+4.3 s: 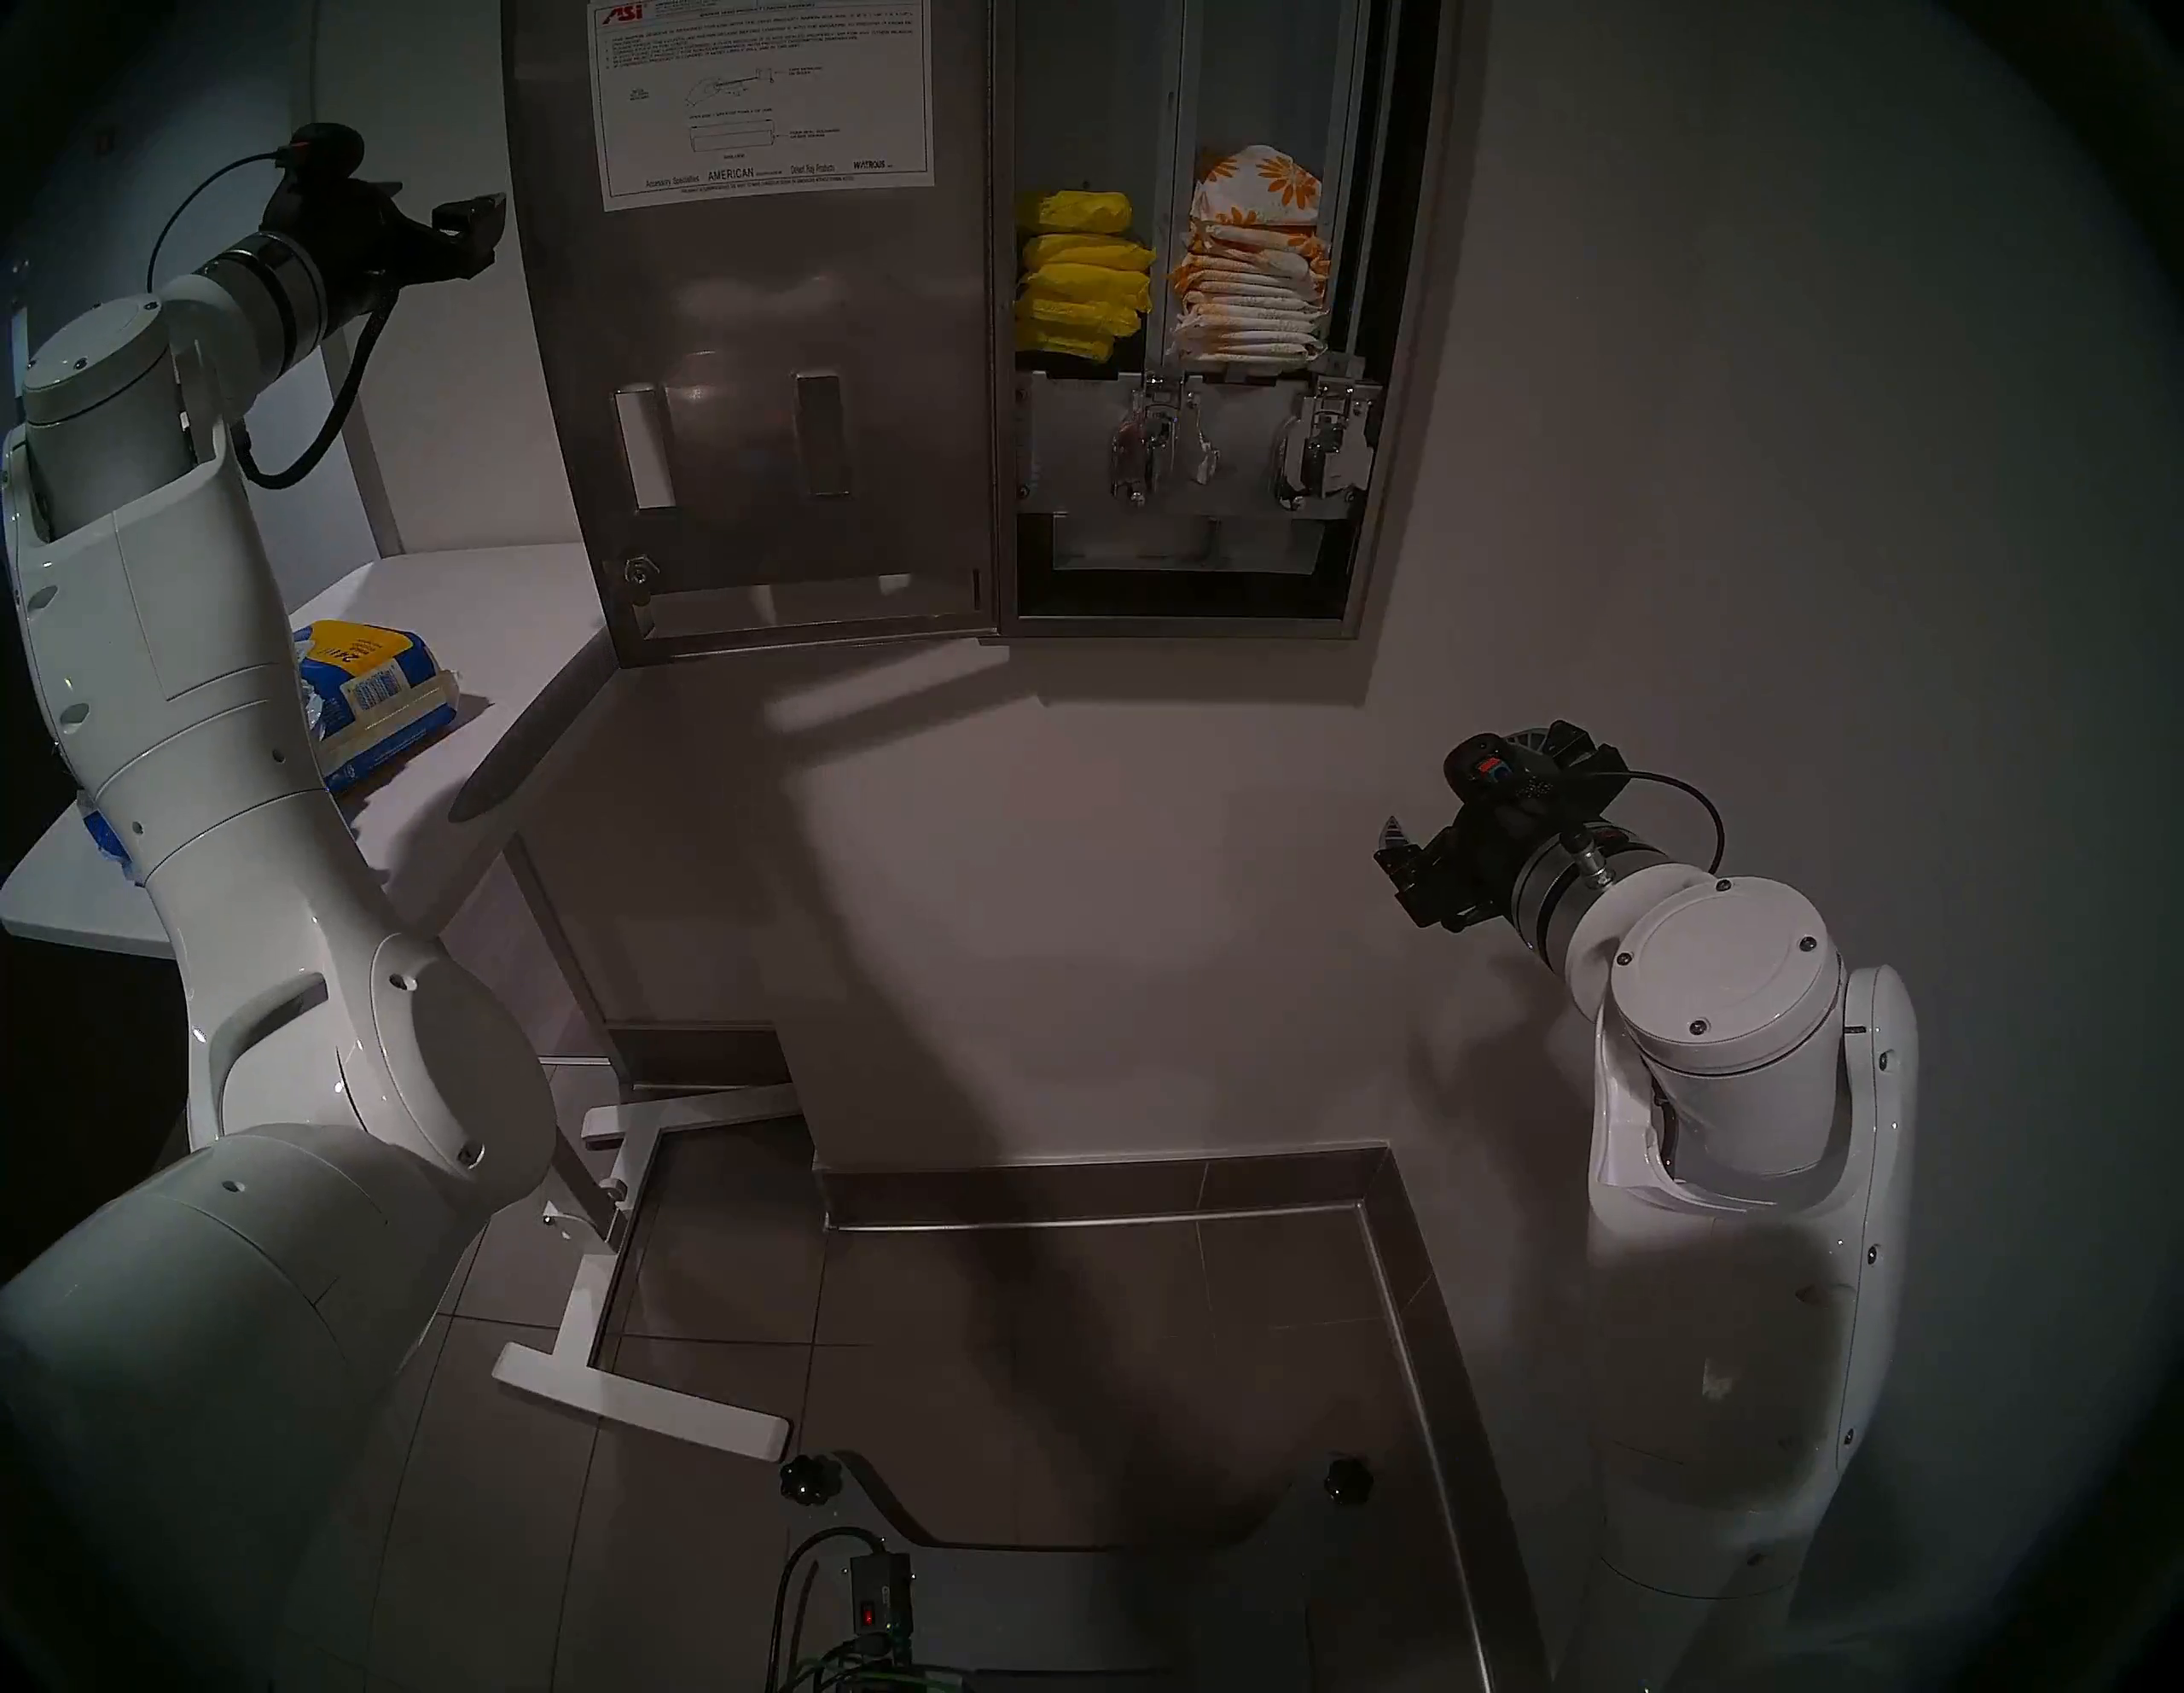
stainless steel dispenser door: [768, 307] [768, 307] [767, 309] [764, 311] [761, 314] [755, 320] [754, 324] [757, 327] [769, 335] [792, 347] [894, 378]
robot's left gripper: [369, 203]/[459, 202] [383, 244]/[472, 230] [393, 245]/[475, 230] [388, 254]/[460, 241] [402, 278]/[475, 258] [530, 280]/[600, 265] [565, 288]/[646, 268] [569, 293]/[657, 278] [595, 293]/[695, 281] [649, 286]/[751, 277] [751, 275]/[849, 260]

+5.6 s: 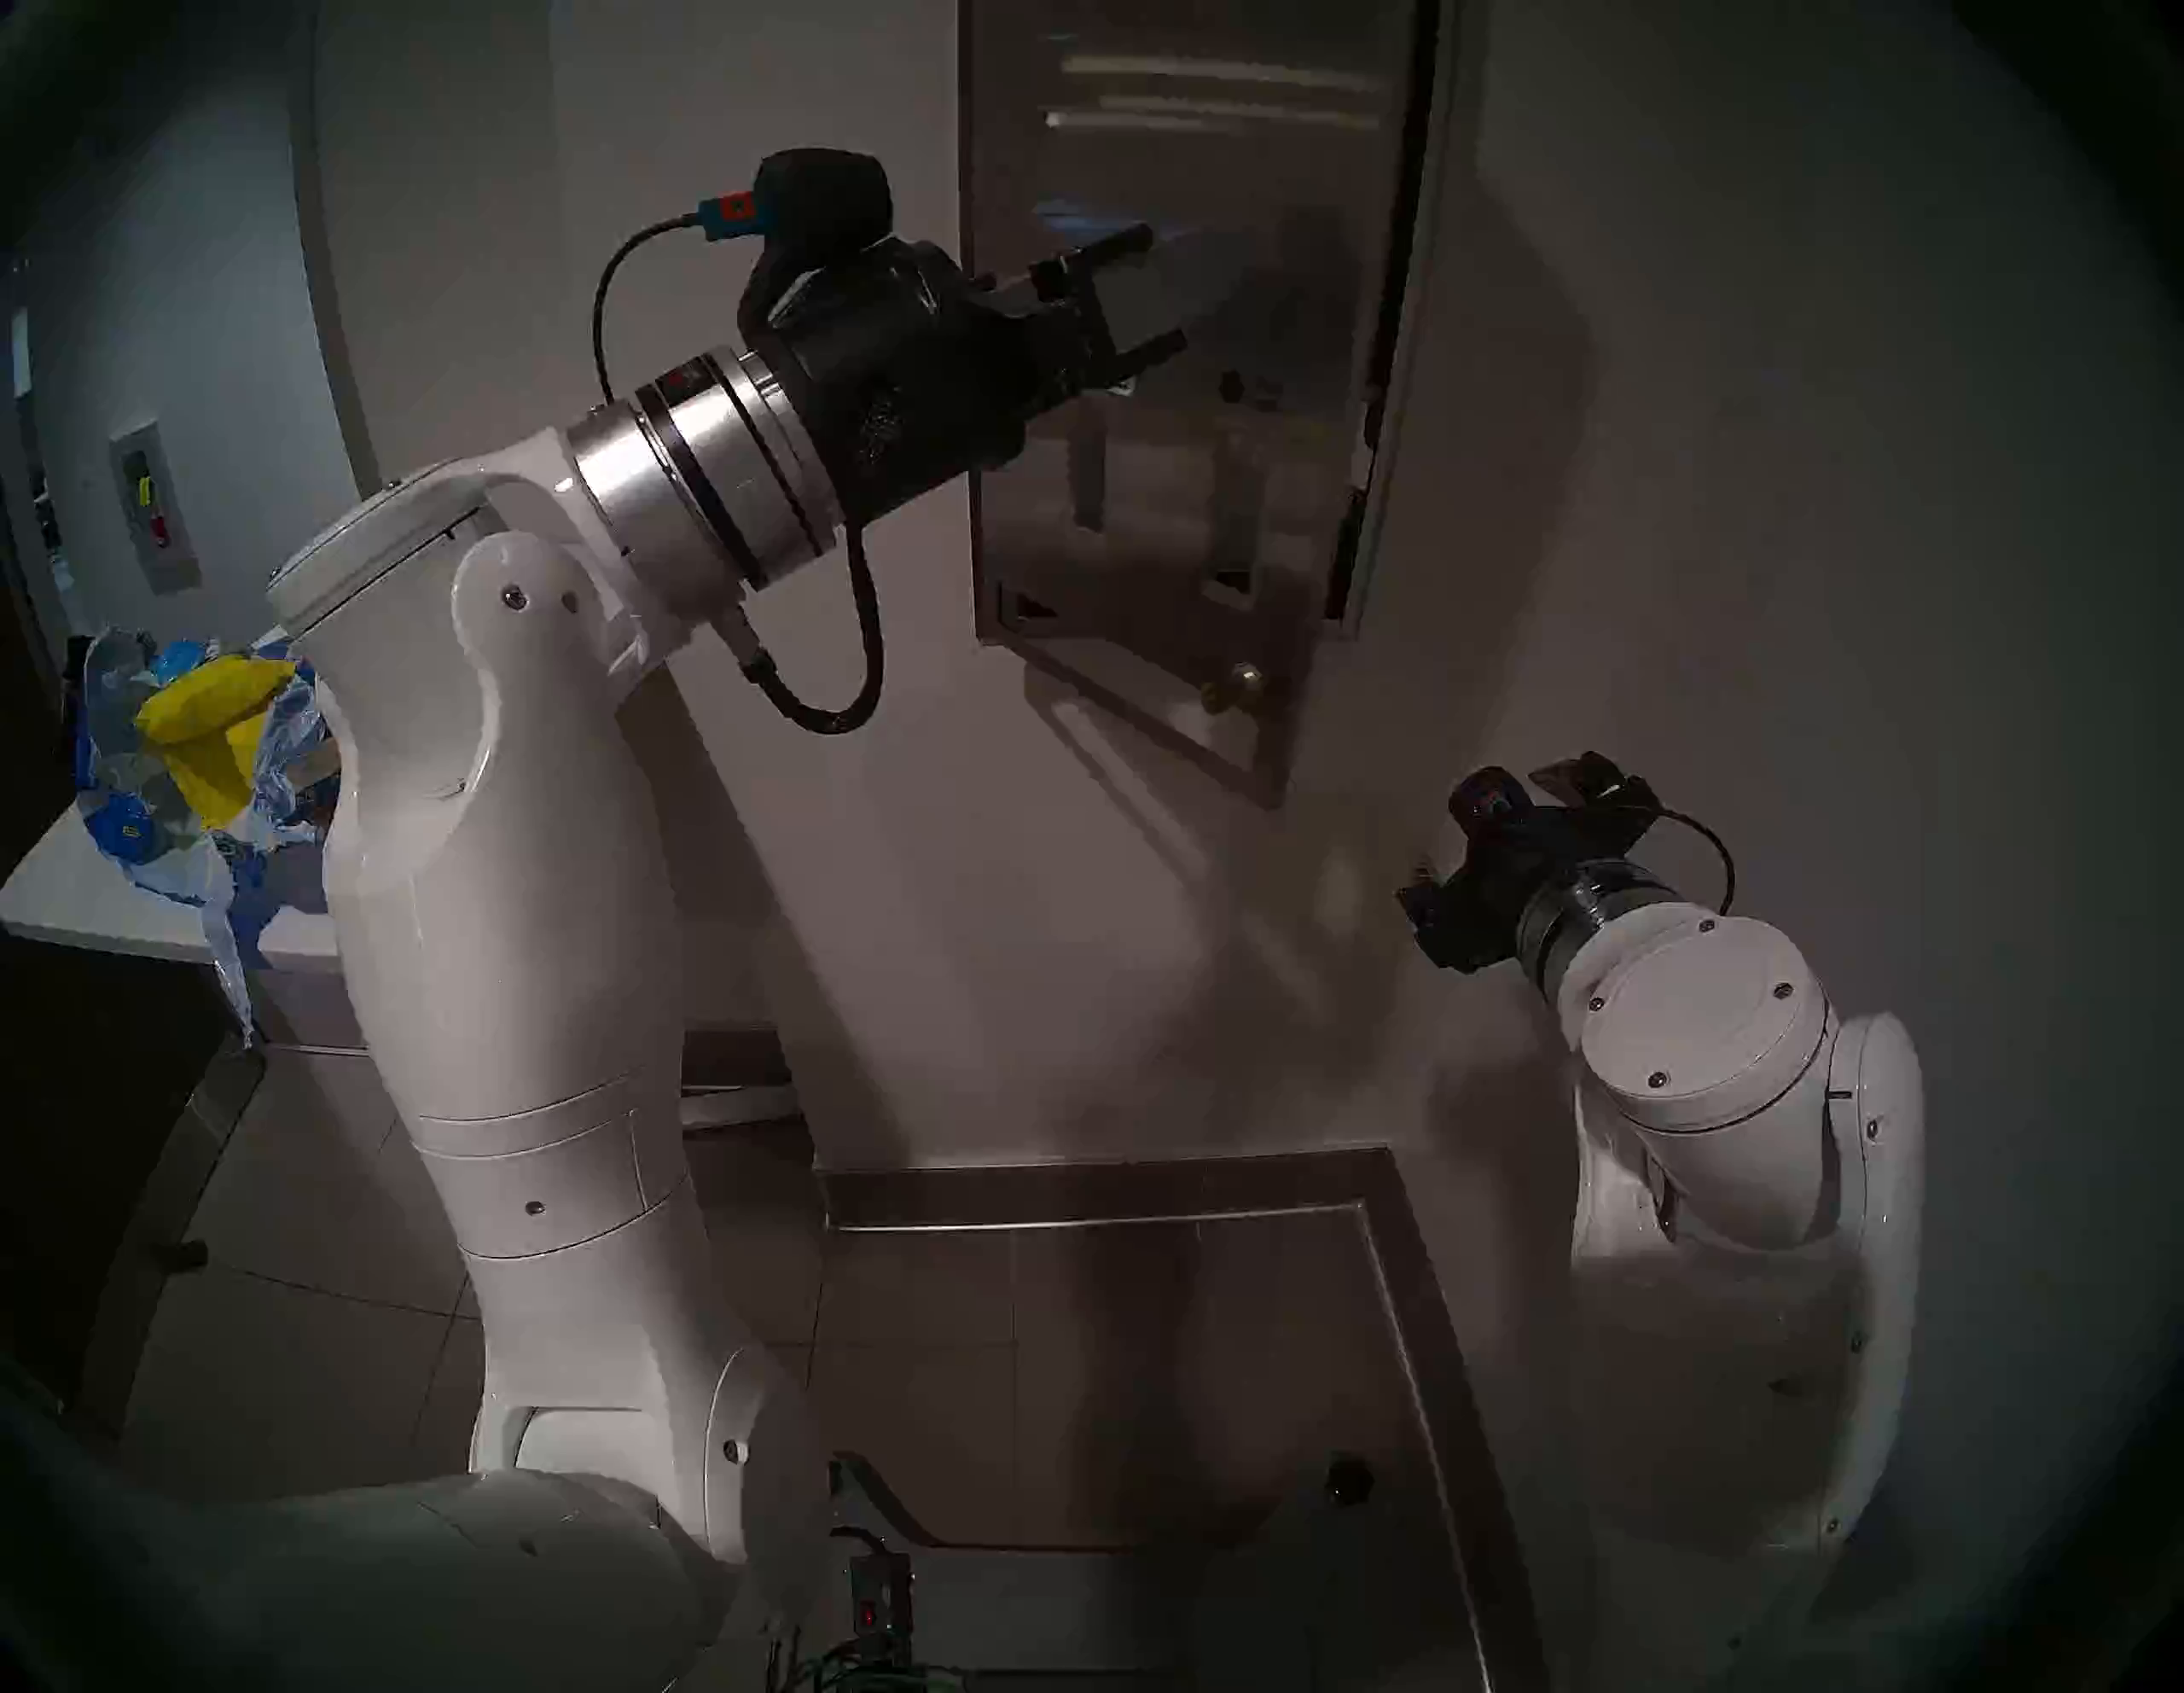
stainless steel dispenser door: [1181, 355] [1215, 317] [1209, 312] stops
robot's left gripper: [1066, 285]/[1163, 269] [1053, 326]/[1168, 335] [939, 391]/[1067, 440] [879, 441]/[1006, 495] [810, 521]/[935, 567] [802, 541]/[928, 582] stops
robot's right gripper: [1555, 799]/[1449, 876] [1566, 801]/[1459, 878] [1568, 792]/[1461, 869] [1537, 719]/[1429, 801] [1485, 581]/[1370, 675] [1490, 456]/[1369, 556] [1387, 434]/[1384, 436] [1366, 382]/[1363, 385] [1363, 362]/[1360, 365] [1335, 355]/[1332, 357] [1321, 326]/[1319, 329]

